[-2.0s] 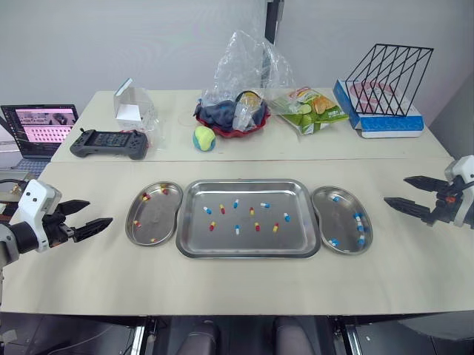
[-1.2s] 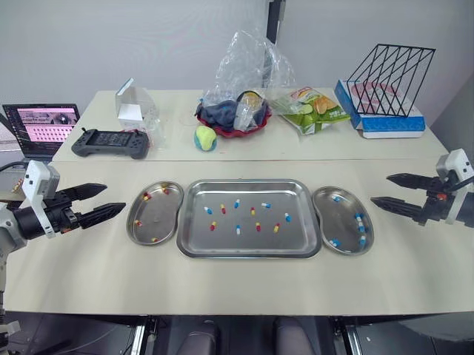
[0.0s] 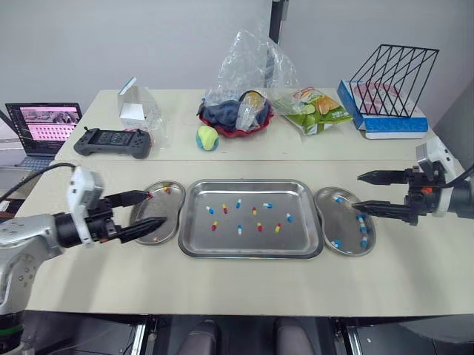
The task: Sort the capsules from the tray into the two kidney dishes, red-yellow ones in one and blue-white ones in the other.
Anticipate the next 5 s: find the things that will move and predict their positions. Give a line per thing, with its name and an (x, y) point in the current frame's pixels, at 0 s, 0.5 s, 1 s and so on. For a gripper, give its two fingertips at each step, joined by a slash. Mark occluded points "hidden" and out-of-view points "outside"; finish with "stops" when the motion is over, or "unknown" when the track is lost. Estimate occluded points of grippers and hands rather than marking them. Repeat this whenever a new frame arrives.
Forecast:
red-yellow capsule: (215, 226) (218, 225) (218, 225) (218, 225) (218, 225) hidden hidden (165, 192) (172, 208) stops
left gripper: (150, 194)/(167, 218) (216, 208)/(233, 232) (216, 210)/(230, 230) (215, 213)/(228, 228) (214, 214)/(225, 224) (213, 207)/(219, 214) (211, 201)/(213, 204) (160, 189)/(164, 193) (142, 190)/(161, 199) (75, 177)/(103, 189) (52, 172)/(83, 185)
right gripper: (357, 178)/(351, 205) (360, 180)/(353, 208) (366, 178)/(356, 205) (371, 175)/(359, 203) (375, 173)/(362, 201) (373, 170)/(359, 198) (371, 168)/(356, 195) (362, 165)/(348, 191) (363, 165)/(349, 190) (380, 166)/(364, 187) (394, 172)/(376, 190)

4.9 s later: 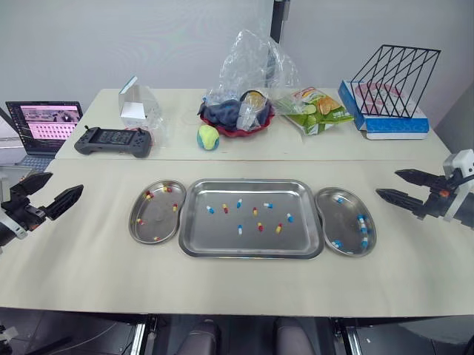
red-yellow capsule: (175, 208) (171, 209) (167, 210) (171, 208) (164, 210) (161, 212) (162, 211) (162, 211) (163, 211) stops
blue-white capsule: (240, 229) (238, 229) (235, 229) (238, 229) (232, 230) (230, 231) (230, 231) (231, 230) stops
left gripper: (53, 173)/(84, 186) (52, 170)/(81, 183) (79, 180)/(101, 200) (76, 205)/(98, 227) (70, 212)/(94, 234) (69, 209)/(95, 231) (73, 207)/(98, 230) (77, 205)/(101, 228) (81, 204)/(105, 227) (89, 202)/(111, 225) (100, 199)/(119, 221)
right gripper: (394, 172)/(376, 190) (393, 173)/(376, 191) (336, 163)/(321, 186) (229, 178)/(216, 205) (199, 196)/(186, 214) (191, 203)/(185, 216) (196, 206)/(192, 214) (205, 193)/(202, 199) (213, 180)/(213, 184) (252, 177)/(249, 183) (310, 180)/(303, 191)

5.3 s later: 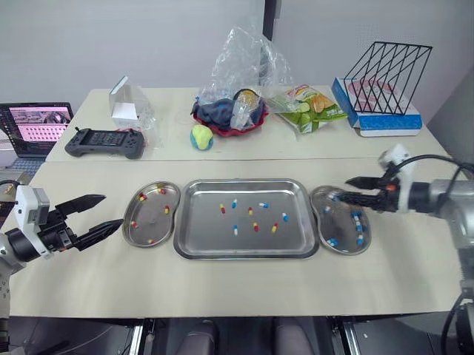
red-yellow capsule: (222, 209) (221, 209) (221, 209) (222, 209) (224, 209) (227, 209) (229, 209) (229, 207) (228, 202) (197, 187) (164, 194)
left gripper: (106, 197)/(124, 220) (97, 196)/(117, 217) (86, 197)/(109, 214) (92, 183)/(118, 197) (154, 181)/(179, 195) (200, 195)/(221, 213) (215, 202)/(236, 214) (223, 205)/(238, 209) (226, 202)/(230, 203) (195, 186)/(198, 189) (159, 188)/(166, 192)
right gripper: (345, 182)/(335, 196) (388, 165)/(365, 182) (401, 166)/(376, 182) (383, 165)/(365, 181) (372, 177)/(360, 194) (383, 189)/(369, 207) (388, 192)/(373, 209) (389, 190)/(373, 207) (387, 187)/(371, 205) (382, 186)/(367, 205) (376, 181)/(362, 202)

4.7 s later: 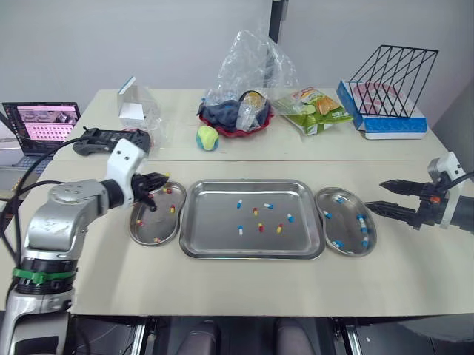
red-yellow capsule: (166, 176) (163, 206) (155, 196) stops
left gripper: (165, 175)/(168, 178) (155, 196)/(165, 202) (87, 166)/(116, 179) (76, 186)/(105, 198) (76, 200)/(102, 213) (90, 203)/(114, 221) (105, 206)/(126, 230) (113, 209)/(132, 235) (112, 209)/(131, 234) (113, 208)/(132, 233) (118, 205)/(136, 230)
right gripper: (379, 184)/(364, 204) (373, 180)/(361, 200) (380, 177)/(363, 195) (383, 178)/(365, 195) (364, 182)/(347, 201) (314, 193)/(299, 216) (264, 204)/(250, 230) (234, 214)/(224, 237) (234, 222)/(230, 233) (238, 210)/(237, 214) (288, 195)/(287, 199)

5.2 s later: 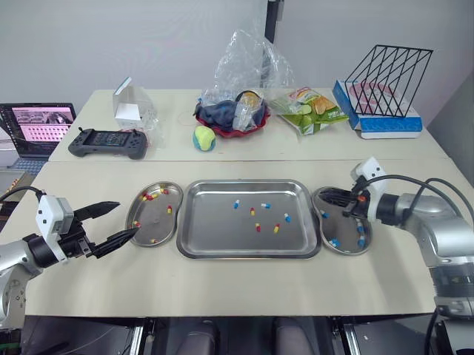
left gripper: (121, 203)/(139, 228) (121, 201)/(139, 225) (110, 203)/(130, 224) (98, 204)/(121, 223) (113, 190)/(133, 212) (123, 188)/(141, 209) (121, 199)/(141, 221) (120, 210)/(141, 233) (119, 219)/(141, 243) (119, 221)/(141, 244) (116, 222)/(139, 244)
right gripper: (319, 192)/(318, 196) (345, 192)/(333, 206) (370, 189)/(353, 202) (394, 185)/(372, 197) (394, 178)/(371, 192) (352, 178)/(334, 199) (308, 184)/(296, 203) (264, 189)/(257, 208) (229, 194)/(227, 212) (231, 199)/(228, 216) (229, 202)/(228, 220)

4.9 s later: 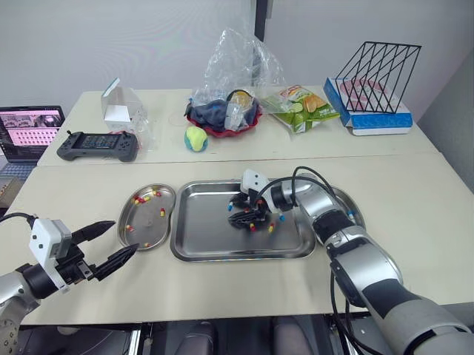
blue-white capsule: (230, 206) (230, 211) (230, 212) (230, 212) hidden (242, 213) (243, 213) (245, 212) (245, 212) hidden (248, 213)
left gripper: (116, 222)/(139, 244) (116, 223)/(139, 244) (117, 221)/(140, 243) (120, 220)/(142, 242) (123, 219)/(145, 240) (127, 216)/(148, 238) (128, 213)/(149, 237) (128, 212)/(148, 235) (128, 210)/(148, 233) (128, 209)/(148, 232) (128, 206)/(148, 230)
right gripper: (230, 201)/(227, 219) (229, 205)/(228, 224) (226, 204)/(225, 222) (225, 206)/(225, 217) (227, 209)/(226, 217) (231, 207)/(228, 227) (235, 205)/(230, 227) (237, 202)/(233, 220) (238, 204)/(234, 220) (239, 212)/(237, 220) (243, 210)/(243, 215)

